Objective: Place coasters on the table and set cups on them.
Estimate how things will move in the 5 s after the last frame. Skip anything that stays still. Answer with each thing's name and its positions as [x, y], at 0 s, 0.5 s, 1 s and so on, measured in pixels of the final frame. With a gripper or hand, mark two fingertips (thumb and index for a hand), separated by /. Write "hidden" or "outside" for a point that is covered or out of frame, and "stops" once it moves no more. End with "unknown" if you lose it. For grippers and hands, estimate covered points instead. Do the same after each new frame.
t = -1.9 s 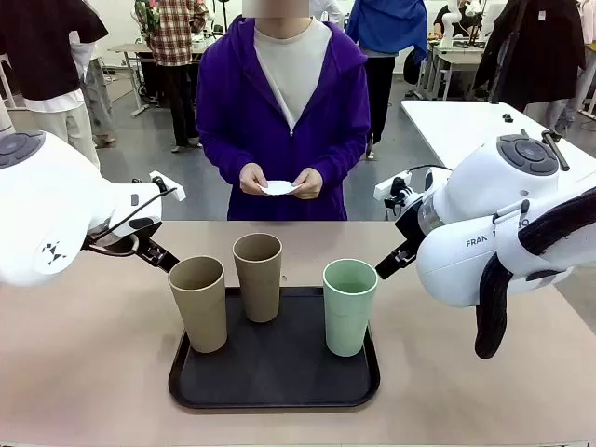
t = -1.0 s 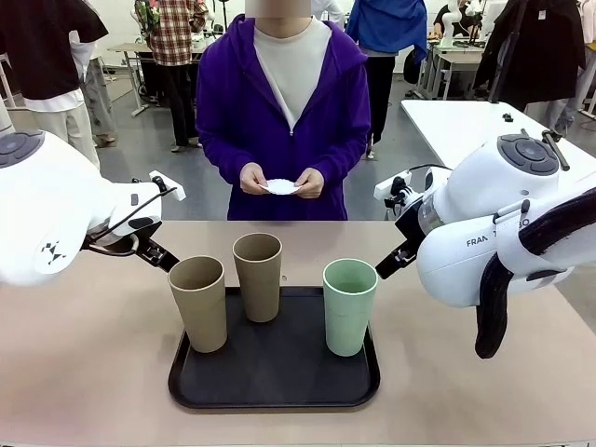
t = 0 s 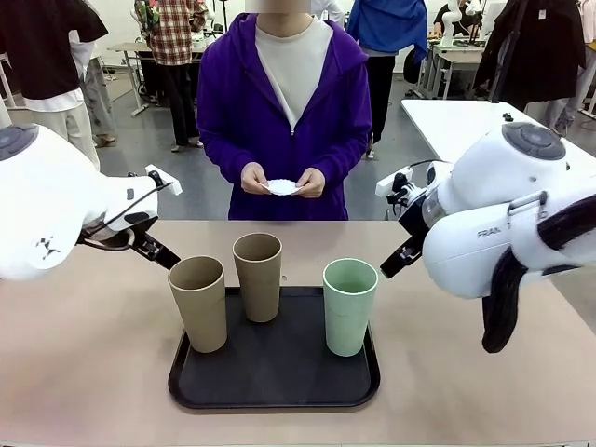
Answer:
white scalloped coaster: [281, 187] [281, 188] [281, 188] [281, 187] [280, 186] [279, 186] [286, 191] [296, 228] [299, 244] [301, 253] [302, 258]
white scalloped coaster: [280, 187] [280, 188] [280, 188] [280, 187] [279, 186] [277, 186] [275, 191] [276, 184] [274, 182] [271, 182] [261, 183]
white scalloped coaster: [280, 187] [280, 188] [280, 188] [280, 187] [279, 186] [277, 186] [275, 191] [276, 184] [274, 182] [272, 182] [262, 183]
hand on the left: [267, 185]/[269, 193] [267, 187]/[269, 194] [267, 187]/[269, 195] [266, 186]/[268, 194] [265, 186]/[267, 194] [264, 186]/[267, 194] [262, 191]/[264, 197] [263, 184]/[270, 191] [261, 182]/[268, 189] [257, 182]/[265, 190] [250, 184]/[255, 192]
hand on the right: [297, 184]/[294, 193] [297, 187]/[294, 194] [297, 187]/[294, 195] [297, 186]/[294, 194] [297, 185]/[293, 192] [297, 185]/[290, 193] [304, 188]/[296, 196] [308, 224]/[311, 231] [299, 214]/[301, 223] [287, 190]/[284, 204] [271, 183]/[268, 190]
robot's left gripper: [176, 269]/[146, 249] [100, 246]/[62, 223] [83, 260]/[44, 240] [75, 247]/[44, 250] outside/[1, 249] outside outside stops
robot's right gripper: [418, 250]/[387, 272] [503, 231]/[468, 261] [515, 250]/[480, 281] [514, 270]/[482, 275] [565, 313]/[556, 272] [594, 273]/outside stops

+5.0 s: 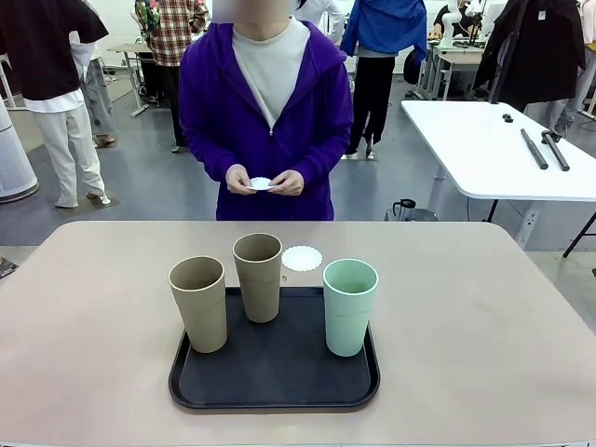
white scalloped coaster: [261, 183] [254, 184] [261, 186] [275, 185] [280, 181] [279, 183] [280, 183] stops
white scalloped coaster: [262, 183] [255, 184] [262, 186] [275, 185] [281, 181] [280, 183] [281, 183] stops
hand on the left: [250, 184]/[255, 192] [246, 186]/[250, 192] [251, 187]/[252, 193] [263, 186]/[263, 192] [267, 183]/[271, 190] [268, 183]/[269, 190] [270, 184]/[272, 190] stops
hand on the right: [271, 183]/[268, 190] [267, 182]/[262, 190] [274, 183]/[269, 191] [288, 183]/[287, 189] [295, 181]/[288, 188] [293, 183]/[290, 188] [296, 182]/[290, 187] [296, 183]/[292, 190] [295, 183]/[297, 189] stops
robot's right gripper: outside outside outside outside outside [521, 205]/[509, 212] [495, 229]/[485, 238] [493, 224]/[489, 236] [455, 243]/[477, 271] [428, 243]/[437, 263] [419, 255]/[426, 274]

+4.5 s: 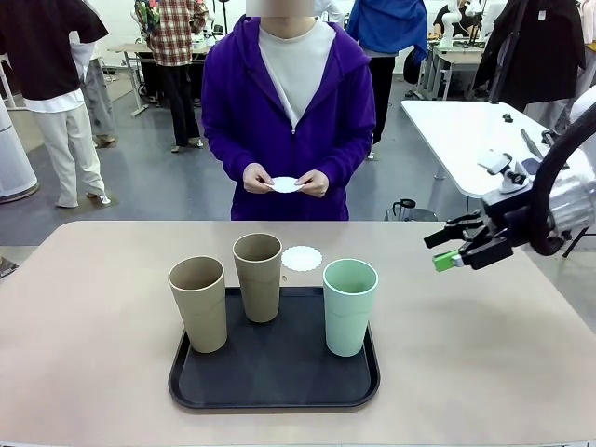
robot's right gripper: [428, 243]/[437, 263] [419, 255]/[426, 274] [415, 252]/[423, 271] [412, 264]/[418, 288] [393, 289]/[406, 318] [383, 297]/[393, 326] [383, 298]/[394, 327] [374, 295]/[384, 325] [360, 300]/[369, 330] [352, 304]/[362, 334] [346, 304]/[356, 334]

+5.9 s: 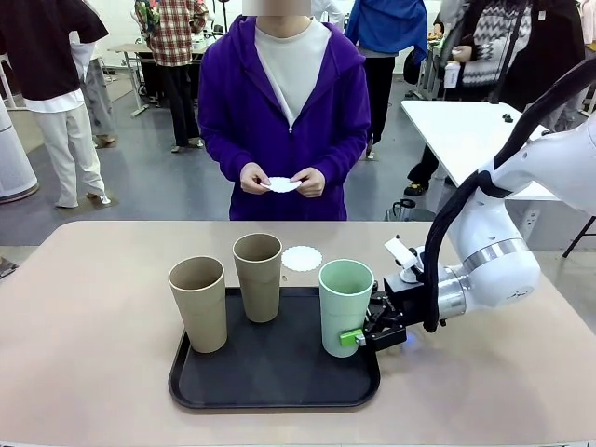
mint green cup: [345, 307] [342, 281] [339, 254] [334, 223] [330, 193] [332, 164] [319, 162] [315, 168] [311, 177] [305, 189] [300, 206]
robot's right gripper: [327, 317]/[333, 334] [327, 306]/[335, 332] [320, 257]/[326, 281] [303, 208]/[305, 230] [303, 207]/[305, 229] [324, 173]/[327, 186] [308, 174]/[310, 185] [302, 183]/[305, 194] [302, 183]/[305, 193] [295, 200]/[298, 212] [291, 215]/[294, 228]

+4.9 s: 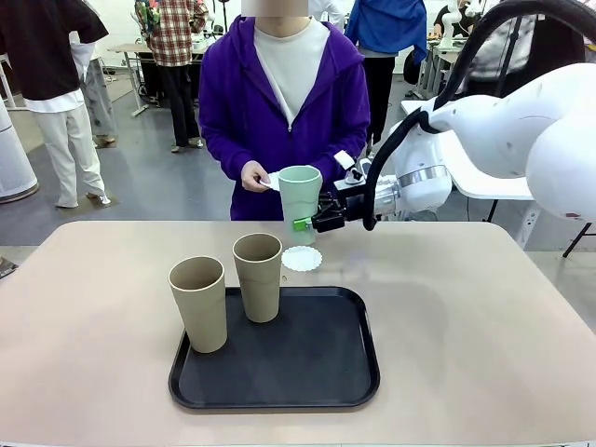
mint green cup: [301, 204] [299, 213] [298, 222] [299, 227] stops
robot's right gripper: [291, 213]/[294, 226] [291, 221]/[294, 234] [289, 230]/[293, 244] [290, 232]/[295, 248] [291, 232]/[296, 248] [292, 231]/[297, 247] [296, 237]/[302, 253] [302, 238]/[307, 254] [315, 235]/[318, 251] [352, 233]/[342, 244] [379, 217]/[351, 221]

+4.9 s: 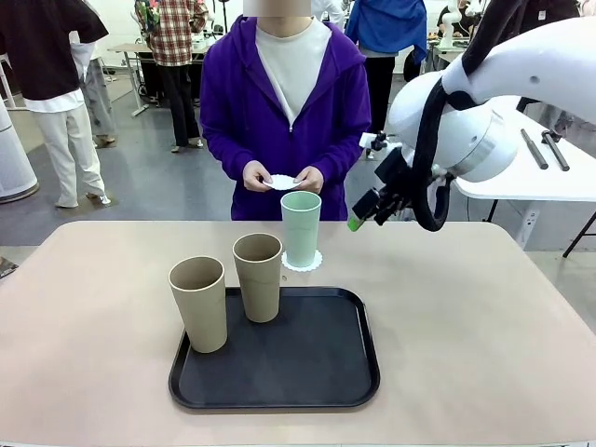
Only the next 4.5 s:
white scalloped coaster: [282, 182] [283, 182] [283, 182] [283, 182] [284, 182] [284, 183] [284, 183] [284, 183] [278, 182] [244, 179]
hand on the left: [272, 182]/[270, 188] [273, 182]/[272, 188] [273, 182]/[272, 188] [274, 182]/[272, 188] [274, 182]/[273, 189] [275, 183]/[273, 189] [275, 183]/[273, 189] [275, 183]/[273, 189] [269, 182]/[268, 188] [233, 177]/[240, 184]
robot's right gripper: [377, 223]/[352, 228] [386, 194]/[350, 197] [388, 198]/[352, 201] [388, 198]/[352, 201] [414, 203]/[376, 203] [521, 227]/[474, 219] [548, 226]/[534, 188] [567, 264]/[584, 220] [544, 276]/[558, 233] [547, 276]/[562, 233]

